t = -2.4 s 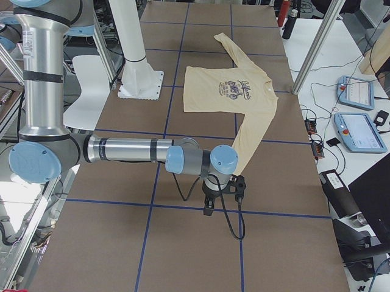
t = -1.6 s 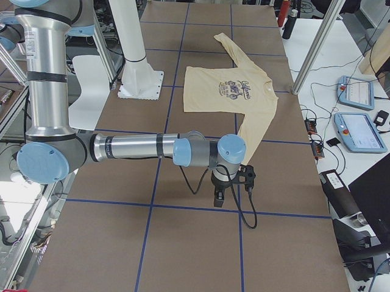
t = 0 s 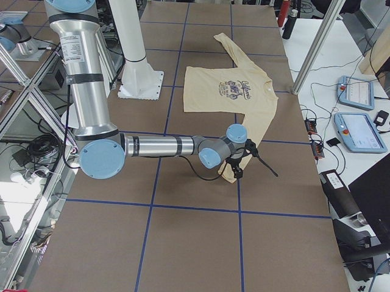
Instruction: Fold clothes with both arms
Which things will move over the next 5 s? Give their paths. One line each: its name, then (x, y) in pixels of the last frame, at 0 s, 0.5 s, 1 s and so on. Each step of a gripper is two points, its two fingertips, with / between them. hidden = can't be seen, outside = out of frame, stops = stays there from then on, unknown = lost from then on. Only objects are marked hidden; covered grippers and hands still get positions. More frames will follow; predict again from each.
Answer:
cream long-sleeve shirt: (237, 99) (237, 99) (237, 99) (237, 99) (237, 99) (237, 99) (237, 98) (237, 95) (236, 93) (236, 90) (235, 88)
robot's right gripper: (228, 162)/(235, 176) (227, 165)/(234, 180) (228, 169)/(235, 185) (230, 170)/(236, 185) (230, 171)/(235, 184) (229, 172)/(234, 184) (232, 176)/(232, 177) (238, 165)/(238, 166) (247, 134)/(247, 135) (253, 98)/(253, 98) (255, 64)/(255, 64)

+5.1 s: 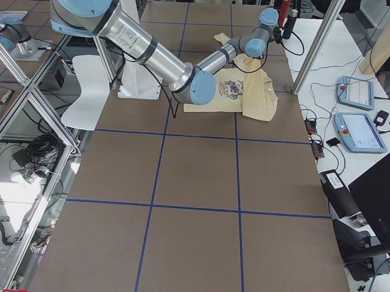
robot's left gripper: outside/(233, 4) outside/(234, 5) (236, 1)/(234, 6) (237, 1)/(236, 6) (238, 2)/(238, 8) (234, 16)/(234, 21) (224, 25)/(225, 30) (221, 30)/(222, 35) (220, 32)/(221, 37) (220, 34)/(220, 37) (220, 36)/(221, 37)
robot's right gripper: (254, 59)/(254, 60) (251, 59)/(251, 60) (246, 66)/(246, 66) (244, 62)/(246, 66) (247, 57)/(250, 67) (249, 73)/(251, 83) (247, 90)/(251, 101) (244, 95)/(247, 107) stops

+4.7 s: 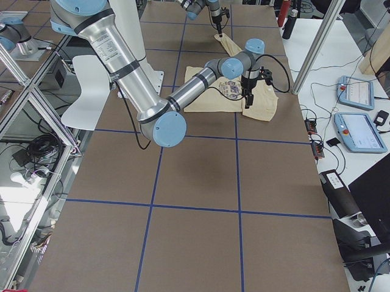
robot's left gripper: (220, 35)/(220, 37) (221, 36)/(221, 36) (222, 34)/(222, 34) (237, 30)/(237, 30) (240, 40)/(240, 40) (238, 69)/(238, 69) (232, 86)/(232, 86) (226, 90)/(229, 91) (222, 77)/(225, 77) (215, 59)/(217, 61) (212, 52)/(214, 53)
robot's right gripper: (243, 96)/(246, 108) (243, 98)/(246, 110) (243, 105)/(247, 117) (243, 117)/(247, 130) (241, 123)/(245, 136) (242, 124)/(245, 137) (241, 124)/(245, 137) (239, 120)/(241, 134) (227, 109)/(228, 123) (209, 107)/(209, 119) (191, 103)/(191, 114)

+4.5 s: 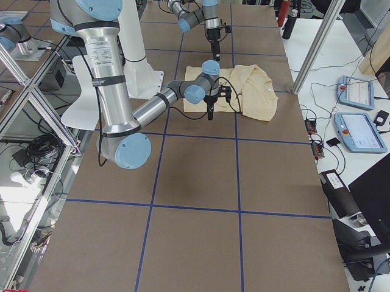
robot's left gripper: (215, 58)/(217, 60) (212, 51)/(214, 53) (212, 50)/(214, 52) (212, 50)/(214, 52) (212, 50)/(214, 52) (212, 50)/(214, 52) (206, 54)/(208, 57) (194, 60)/(196, 67) (191, 62)/(193, 69) (189, 66)/(190, 71) (189, 69)/(189, 70)
robot's right gripper: (207, 106)/(207, 118) (190, 103)/(190, 114) (187, 103)/(188, 113) (187, 105)/(188, 113) (187, 109)/(187, 111) (187, 107)/(187, 108) (187, 102)/(187, 102) (187, 99)/(187, 99) stops

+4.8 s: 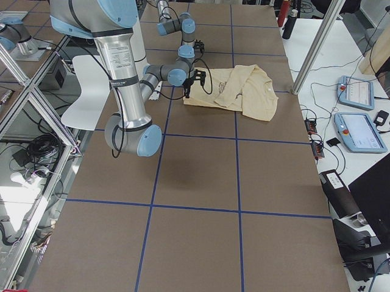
cream long-sleeve shirt: (233, 91) (233, 90) (233, 89) (232, 91) (232, 93) (235, 93) (239, 93) (243, 93) stops
robot's left gripper: (189, 67)/(189, 71) (189, 69)/(189, 69) (187, 62)/(187, 62) (181, 59)/(181, 59) (184, 56)/(184, 56) (211, 46)/(211, 46) (241, 50)/(241, 50) (253, 58)/(253, 58) (251, 64)/(251, 64) (251, 64)/(251, 65) (253, 54)/(256, 59)
robot's right gripper: (188, 97)/(188, 98) (188, 98)/(188, 98) (187, 97)/(186, 97) (178, 101)/(178, 101) (185, 99)/(185, 99) (217, 94)/(217, 94) (248, 98)/(248, 98) (259, 104)/(259, 104) (259, 106)/(259, 106) (258, 105)/(258, 108) (253, 98)/(253, 110)

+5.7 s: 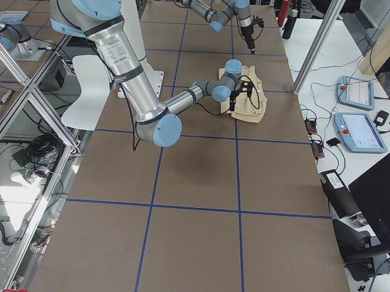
cream long-sleeve shirt: (243, 94) (243, 94) (243, 94) (242, 94) (241, 95) (228, 97) (212, 100) (198, 103) stops
robot's left gripper: (249, 48)/(252, 53) (248, 47)/(251, 52) (248, 47)/(251, 52) (248, 47)/(251, 52) (248, 47)/(250, 52) (247, 45)/(250, 50) (244, 44)/(247, 48) (239, 47)/(241, 52) (213, 60)/(215, 64) (202, 72)/(205, 76) (206, 74)/(209, 79)
robot's right gripper: (230, 101)/(229, 112) (226, 104)/(225, 115) (225, 104)/(224, 115) (224, 107)/(224, 113) (221, 110)/(221, 110) (204, 106)/(204, 106) (173, 97)/(173, 97) (165, 92)/(163, 98) (185, 83)/(182, 95) (196, 81)/(193, 93) (197, 81)/(194, 93)

